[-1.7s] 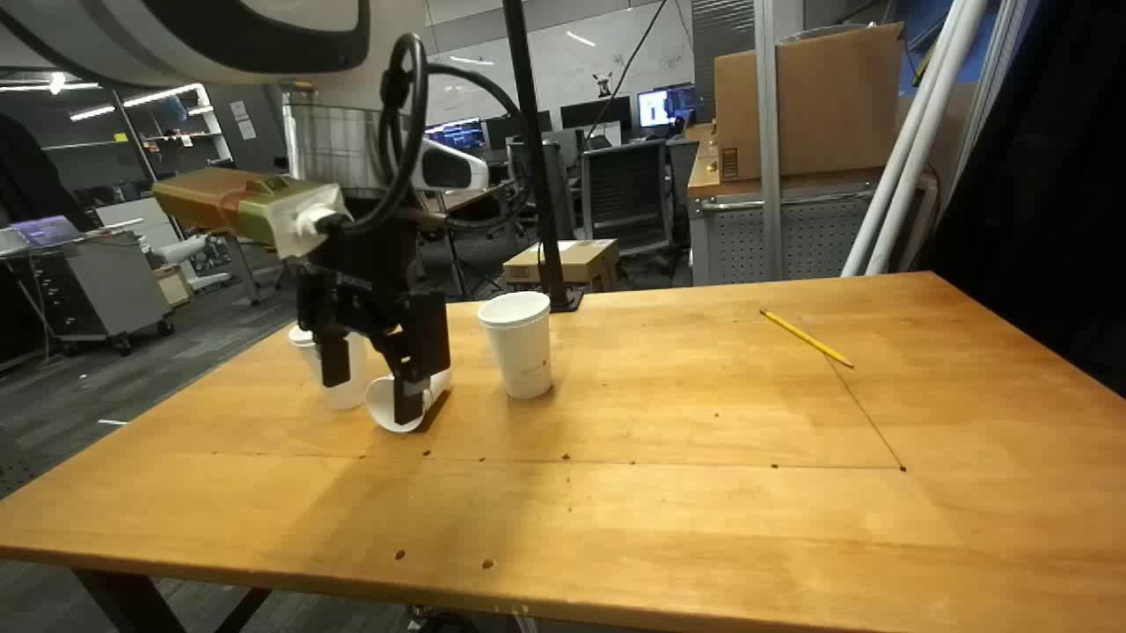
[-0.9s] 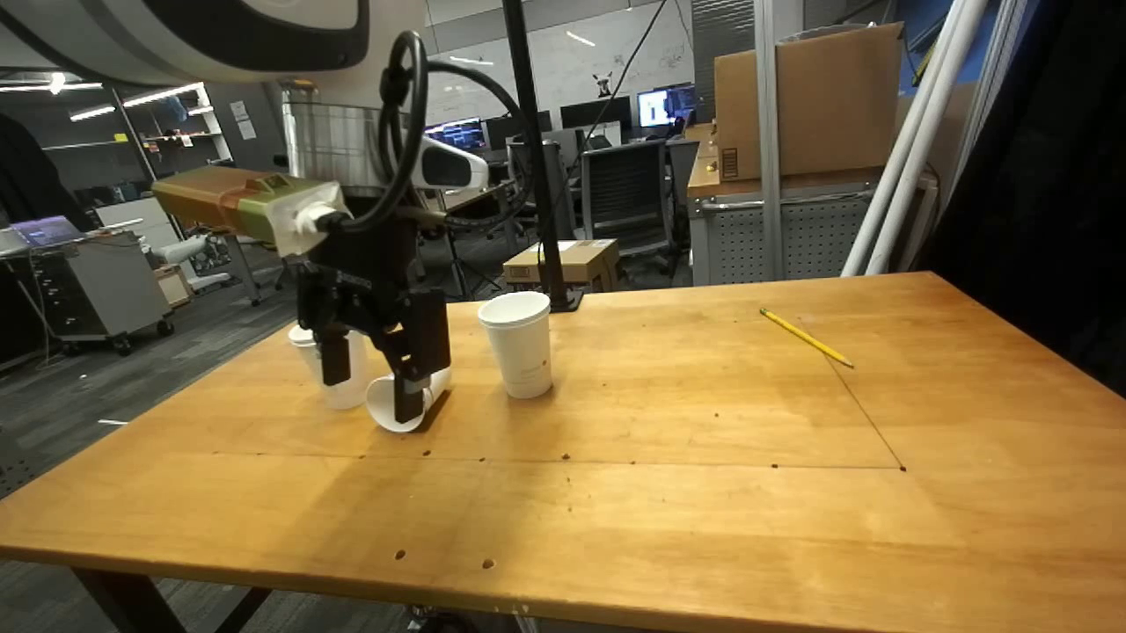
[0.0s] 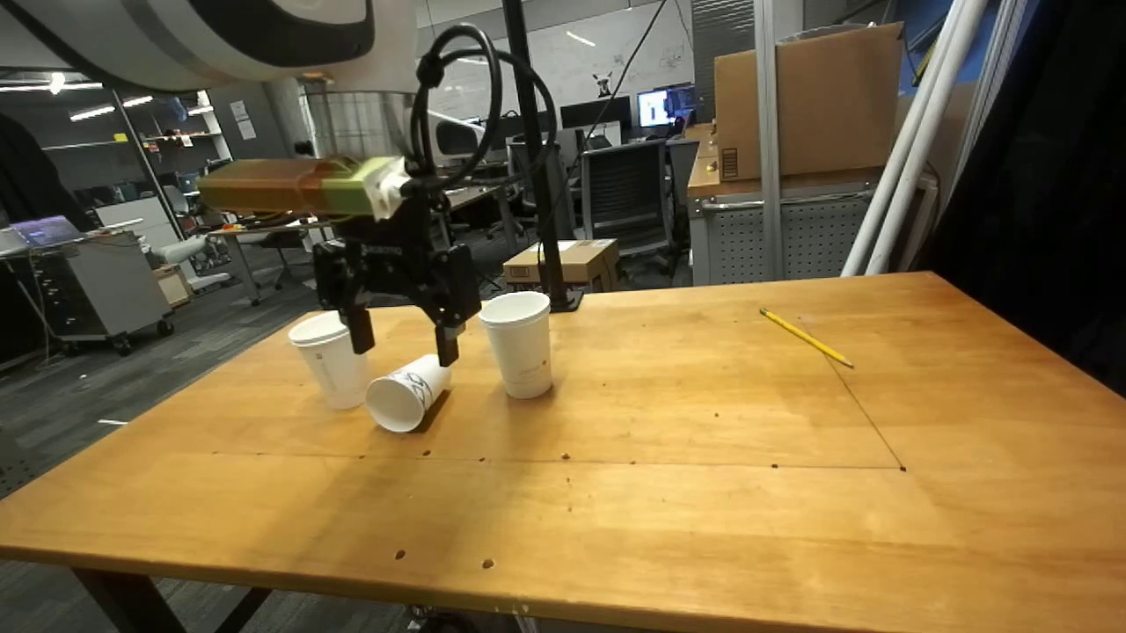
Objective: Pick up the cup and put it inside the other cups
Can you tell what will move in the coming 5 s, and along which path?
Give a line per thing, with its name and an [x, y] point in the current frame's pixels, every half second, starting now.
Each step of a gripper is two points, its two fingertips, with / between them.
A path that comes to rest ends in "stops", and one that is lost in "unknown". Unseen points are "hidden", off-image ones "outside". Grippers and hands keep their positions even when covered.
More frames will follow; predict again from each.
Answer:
white paper cup: [519, 345] [519, 345] [519, 345] [519, 345] [519, 345] [519, 345] [520, 347] [520, 348] [517, 340] [506, 308] [466, 263]
gripper: [447, 364]/[368, 354] [453, 312]/[376, 315] [474, 294]/[400, 304] [491, 290]/[419, 303] [502, 309]/[431, 323] [517, 328]/[449, 343] [501, 347]/[476, 353] [489, 350]/[489, 350] [489, 342]/[489, 342] [480, 302]/[480, 302] [443, 260]/[443, 260]

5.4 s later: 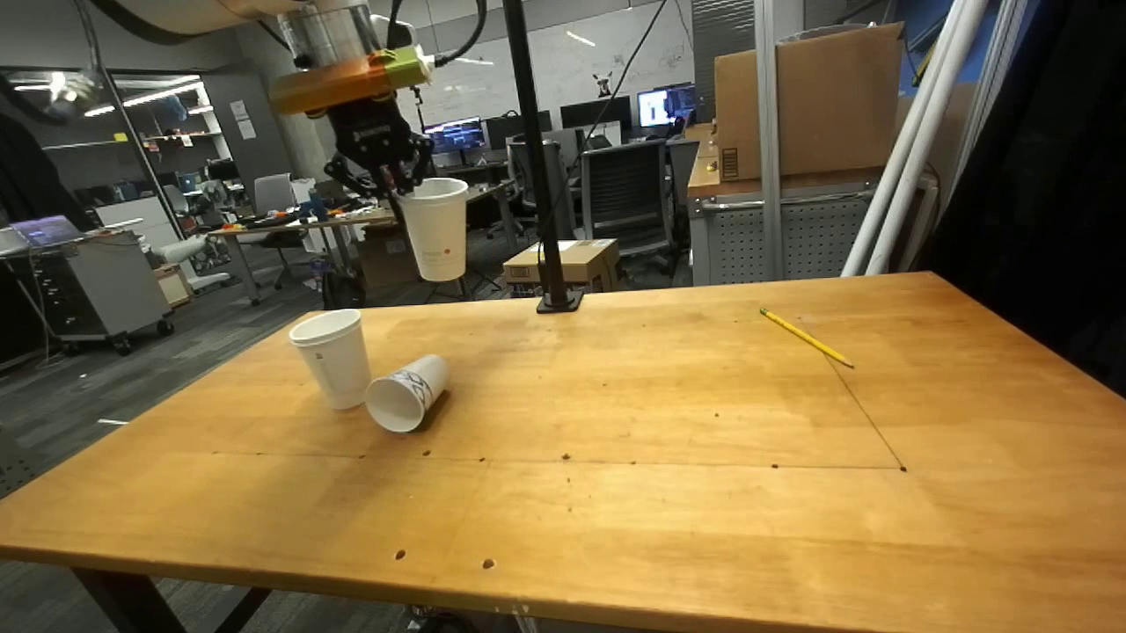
white paper cup: [435, 227] [396, 217] [344, 226] [315, 234] [305, 241] [294, 252] [283, 267] [285, 279] [304, 283] [318, 305] [330, 335]
gripper: [410, 223]/[410, 223] [373, 209]/[373, 209] [318, 220]/[318, 220] [280, 231]/[280, 231] [278, 233]/[278, 233] [272, 239]/[272, 239] [260, 256]/[260, 256] [262, 270]/[262, 270] [280, 271]/[280, 271] [298, 274]/[298, 274] [314, 285]/[286, 292]

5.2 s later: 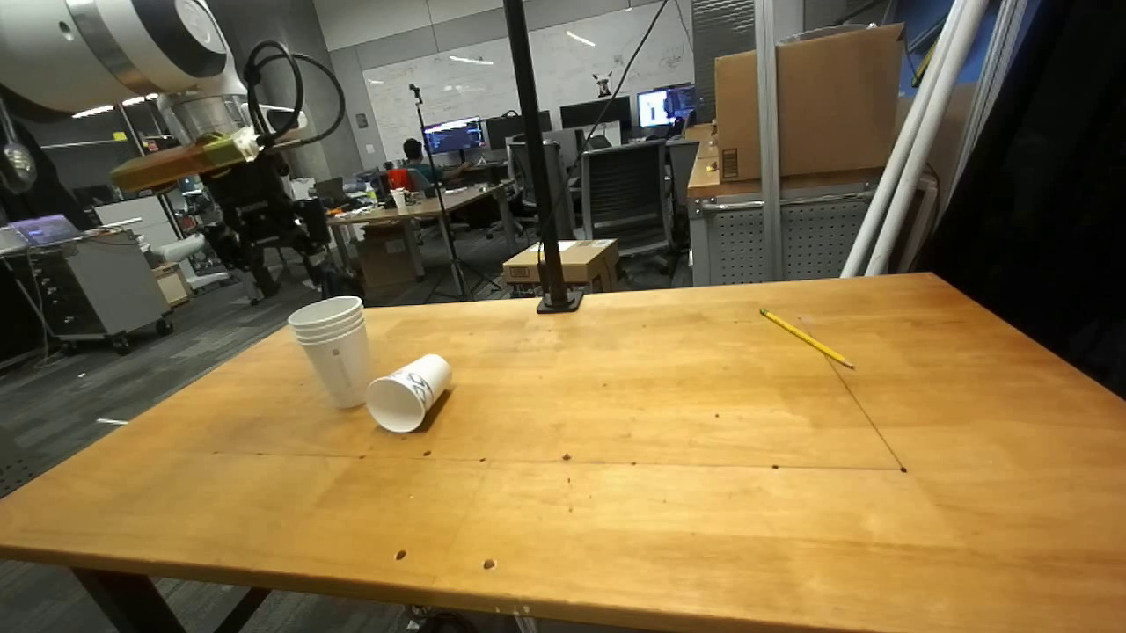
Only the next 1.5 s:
gripper: [320, 284]/[278, 295] [342, 272]/[283, 285] [370, 262]/[313, 268] [368, 263]/[311, 270]

